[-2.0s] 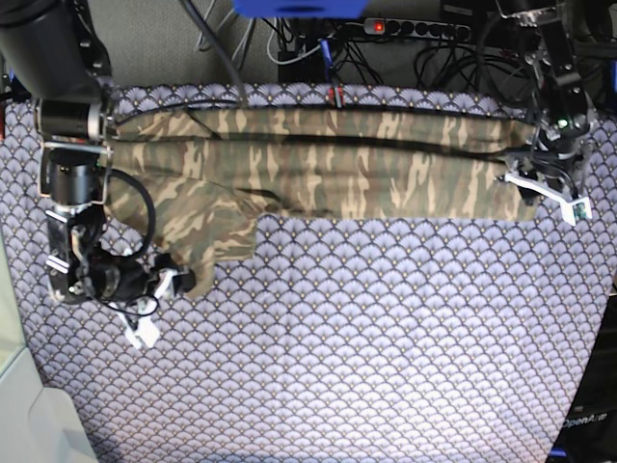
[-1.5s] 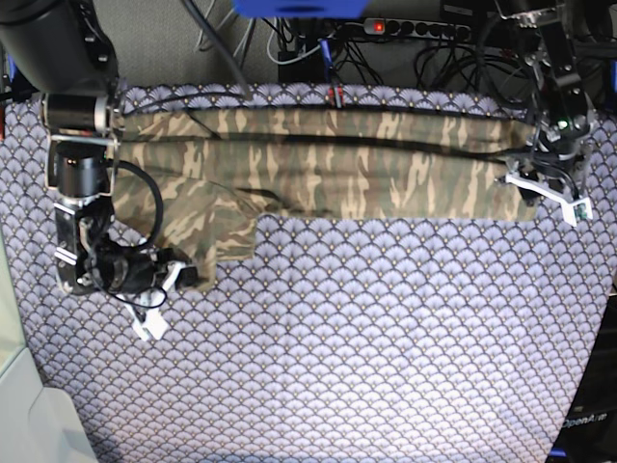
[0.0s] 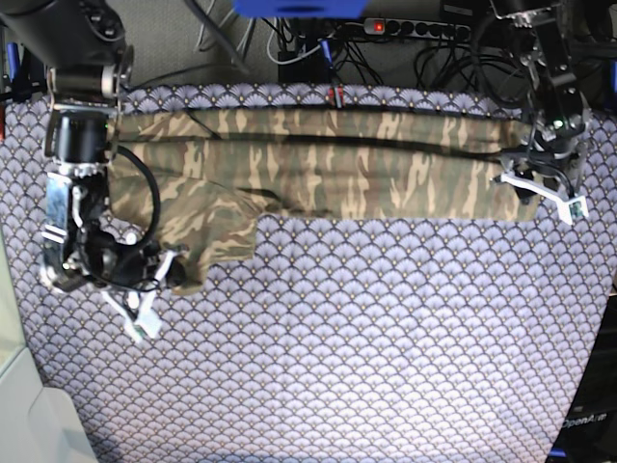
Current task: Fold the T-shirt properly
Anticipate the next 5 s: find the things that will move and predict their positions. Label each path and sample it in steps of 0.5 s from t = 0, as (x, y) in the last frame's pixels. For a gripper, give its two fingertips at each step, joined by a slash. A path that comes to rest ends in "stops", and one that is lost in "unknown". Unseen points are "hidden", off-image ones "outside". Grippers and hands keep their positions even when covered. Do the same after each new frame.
robot's left gripper: (542, 193)/(519, 201) (546, 193)/(524, 201) (555, 196)/(532, 204) (555, 194)/(533, 202) (555, 188)/(532, 195) (556, 188)/(531, 195) (559, 179)/(528, 188) (574, 171)/(544, 182) (570, 154)/(543, 170) (566, 165)/(540, 182) (542, 180)/(515, 195)
robot's right gripper: (183, 276)/(181, 277) (125, 246)/(123, 247) (109, 189)/(107, 190) (107, 159)/(105, 159) (113, 144)/(111, 144) (135, 112)/(120, 114) (112, 111)/(93, 113) (106, 142)/(87, 144) (137, 151)/(135, 152) (140, 142)/(138, 143) (140, 142)/(138, 143)

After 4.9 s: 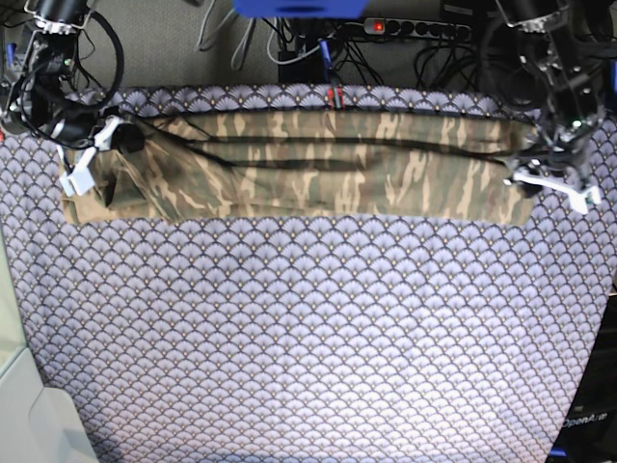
camouflage T-shirt: (299, 166) (299, 166) (298, 166) (283, 167) (259, 168) (241, 168) (227, 168) (224, 169) (229, 174) (223, 167) (225, 171)
robot's left gripper: (548, 179)/(521, 195) (535, 177)/(509, 192) (535, 168)/(512, 179) (518, 175)/(514, 177) (416, 209)/(411, 210) (385, 192)/(381, 194) (293, 198)/(287, 198) (287, 219)/(282, 219) (328, 263)/(322, 263) (263, 209)/(258, 209) (295, 259)/(289, 259)

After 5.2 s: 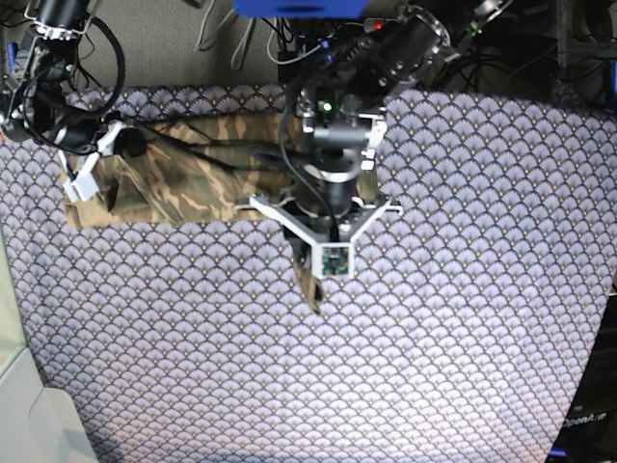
robot's left gripper: (304, 263)/(298, 263) (245, 202)/(240, 201) (232, 187)/(210, 181) (220, 215)/(195, 209) (282, 190)/(281, 190) (361, 177)/(361, 177) (370, 171)/(366, 172) (368, 174)/(364, 175) (368, 172)/(364, 173) (368, 171)/(362, 172) (383, 164)/(347, 170)
robot's right gripper: (143, 147)/(141, 148) (143, 148)/(141, 148) (143, 147)/(141, 148) (143, 147)/(141, 148) (143, 147)/(141, 147) (119, 149)/(117, 150) (78, 161)/(75, 162) (38, 177)/(35, 178) (60, 172)/(36, 180) (71, 172)/(48, 172) (70, 184)/(46, 184)

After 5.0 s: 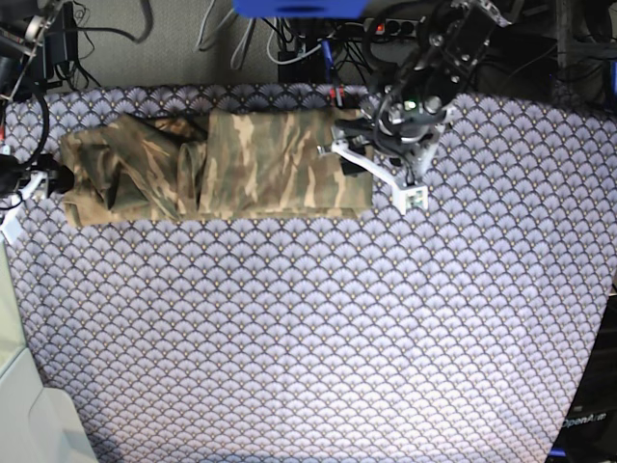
robot's right gripper: (70, 184)/(46, 184) (75, 183)/(53, 179) (76, 180)/(55, 177) (109, 184)/(91, 180) (104, 182)/(87, 178) (97, 184)/(82, 180) (101, 190)/(88, 185) (114, 184)/(98, 184) (118, 178)/(101, 178) stops

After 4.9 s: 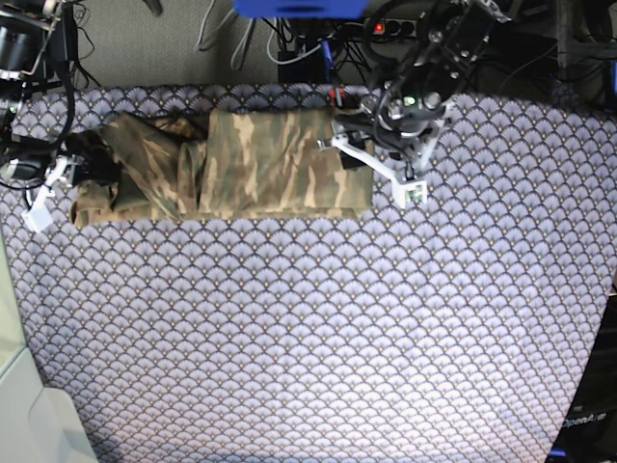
camouflage T-shirt: (224, 167) (224, 167) (226, 167) (231, 171) (237, 175) (243, 178) (250, 181) (256, 184) (280, 183) (296, 182) (297, 181)
robot's left gripper: (383, 158)/(348, 164) (383, 153)/(348, 158) (384, 154)/(349, 160) (384, 158)/(348, 164) (431, 161)/(397, 171) (404, 160)/(404, 160) (375, 185)/(375, 185) (362, 193)/(362, 193) (364, 207)/(364, 208) (368, 210)/(367, 210) (377, 219)/(376, 219)
robot's right gripper: (116, 178)/(103, 178) (113, 174)/(99, 174) (112, 168)/(105, 168) (115, 171)/(113, 171) (128, 195)/(126, 196) (134, 198)/(132, 199) (150, 220)/(147, 222) (194, 202)/(191, 204) (242, 197)/(239, 200) (313, 188)/(311, 192) (321, 173)/(311, 183)

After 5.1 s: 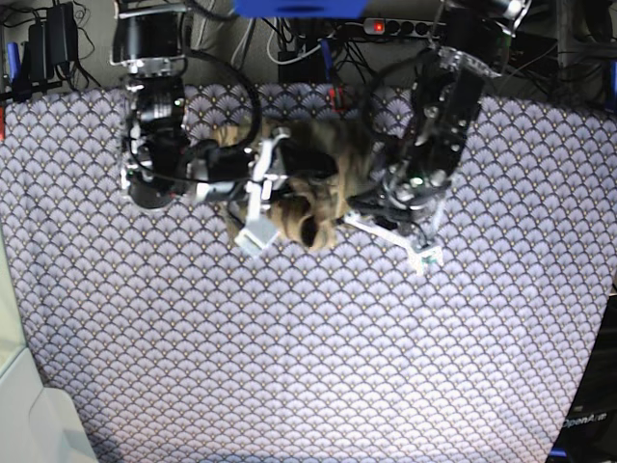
camouflage T-shirt: (296, 180) (300, 174) (299, 174) (299, 174) (299, 174) (299, 174) (299, 174) (291, 180) (265, 200) stops
robot's left gripper: (380, 223)/(380, 223) (512, 214)/(512, 214) (520, 186)/(519, 187) (474, 178)/(474, 179) (462, 168)/(461, 168) (433, 127)/(432, 127) (378, 117)/(377, 117) (358, 151)/(358, 151) (357, 232)/(356, 232) (373, 158)/(373, 158) (334, 126)/(334, 126)
robot's right gripper: (331, 170)/(318, 183) (373, 155)/(361, 171) (312, 193)/(298, 209) (309, 203)/(296, 213) (306, 205)/(293, 213) (270, 242)/(263, 250) (188, 229)/(187, 230) (177, 216)/(176, 217) (185, 206)/(184, 207) (156, 231)/(155, 232) (195, 267)/(194, 268)

